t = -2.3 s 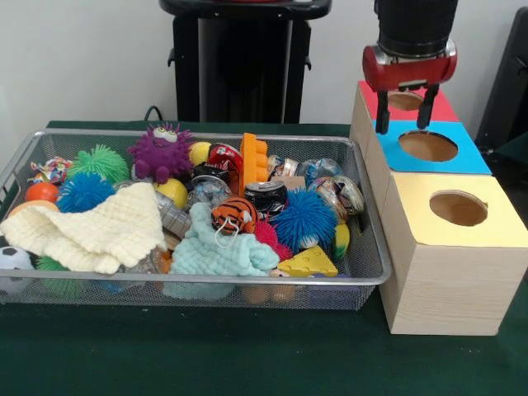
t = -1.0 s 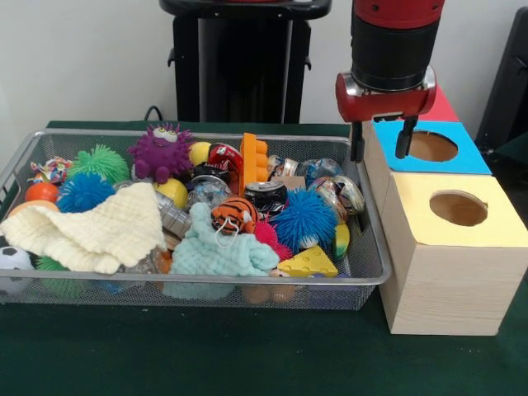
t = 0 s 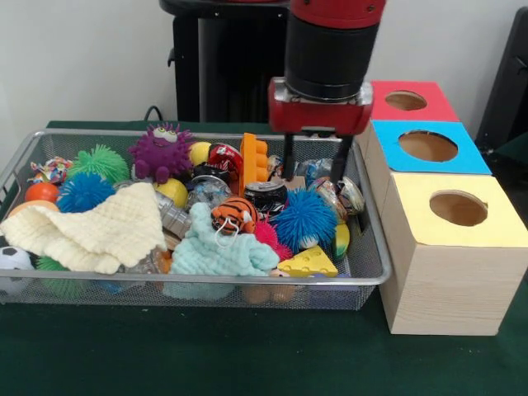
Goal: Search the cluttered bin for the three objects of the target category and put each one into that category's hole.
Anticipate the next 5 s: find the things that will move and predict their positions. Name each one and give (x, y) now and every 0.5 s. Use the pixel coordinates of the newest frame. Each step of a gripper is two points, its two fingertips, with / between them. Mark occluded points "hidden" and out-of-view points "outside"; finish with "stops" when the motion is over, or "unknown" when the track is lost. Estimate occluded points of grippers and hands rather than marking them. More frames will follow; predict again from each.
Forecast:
gripper: (326, 181)/(291, 181) (260, 212)/(224, 209) (272, 198)/(237, 196) (280, 177)/(248, 175) (278, 176)/(247, 174) (294, 163)/(264, 155) (302, 159)/(275, 148) (283, 171)/(258, 158) (241, 194)/(217, 179) (235, 205)/(211, 191) (254, 216)/(229, 203)

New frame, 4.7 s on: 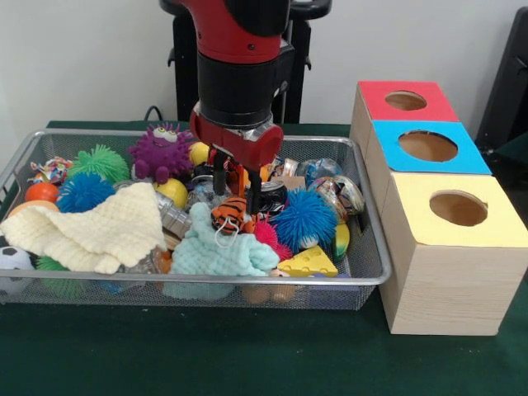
orange striped plush tiger: (233, 215) (239, 220) (235, 219) (217, 214) (206, 215) (223, 220) (228, 223) (229, 227) (232, 224) (251, 205) (279, 170)
gripper: (242, 209)/(217, 195) (261, 221)/(235, 209) (255, 219)/(229, 207) (224, 213)/(199, 200) (217, 214)/(192, 201) (239, 221)/(212, 210) (246, 224)/(219, 212) (229, 219)/(229, 219) (229, 218)/(229, 218) (248, 194)/(248, 194) (276, 158)/(276, 158)

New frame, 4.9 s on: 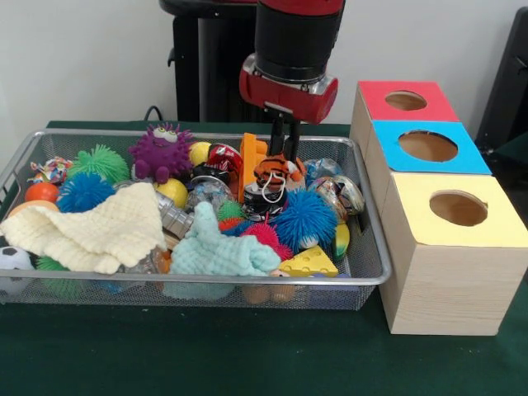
orange striped plush tiger: (279, 172) (280, 163) (306, 141) (352, 111) (394, 87) (421, 72) (413, 76) (404, 75) (414, 67) (439, 59) (445, 64)
gripper: (276, 160)/(276, 160) (277, 151)/(277, 151) (295, 133)/(295, 133) (350, 99)/(350, 99) (394, 77)/(394, 77) (417, 63)/(417, 63) (413, 64)/(413, 64) (400, 66)/(400, 66) (406, 59)/(406, 59) (442, 49)/(442, 49) (442, 55)/(442, 55)

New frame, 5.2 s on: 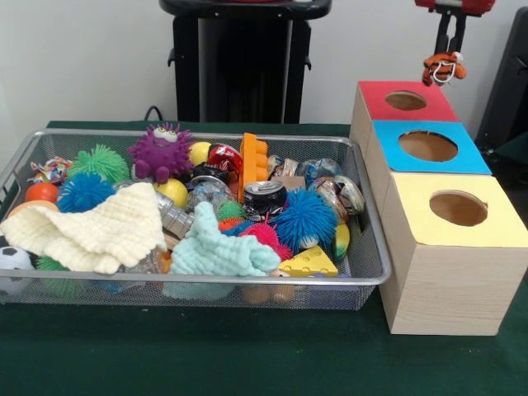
orange striped plush tiger: (443, 68) (444, 72) (441, 84) (427, 92) (404, 87) (422, 61) (461, 49) (422, 65) (394, 83) (401, 93) (409, 96)
gripper: (438, 63)/(438, 63) (439, 66)/(439, 66) (438, 82)/(438, 82) (414, 90)/(414, 90) (386, 83)/(386, 83) (421, 56)/(421, 56) (453, 47)/(453, 47) (405, 62)/(405, 62) (383, 84)/(383, 84) (404, 90)/(404, 90) (404, 89)/(404, 89)

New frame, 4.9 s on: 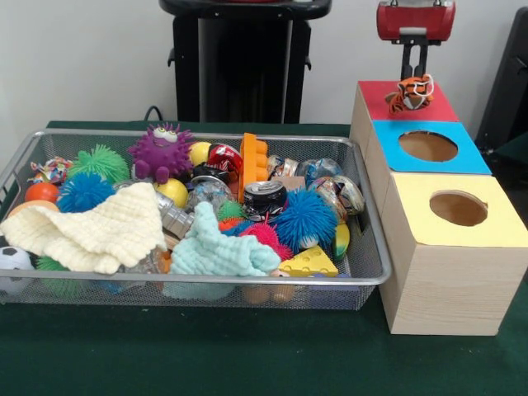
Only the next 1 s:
orange striped plush tiger: (411, 94) (401, 101) (398, 109)
gripper: (406, 89)/(406, 89) (392, 99)/(392, 99) (394, 104)/(394, 104)

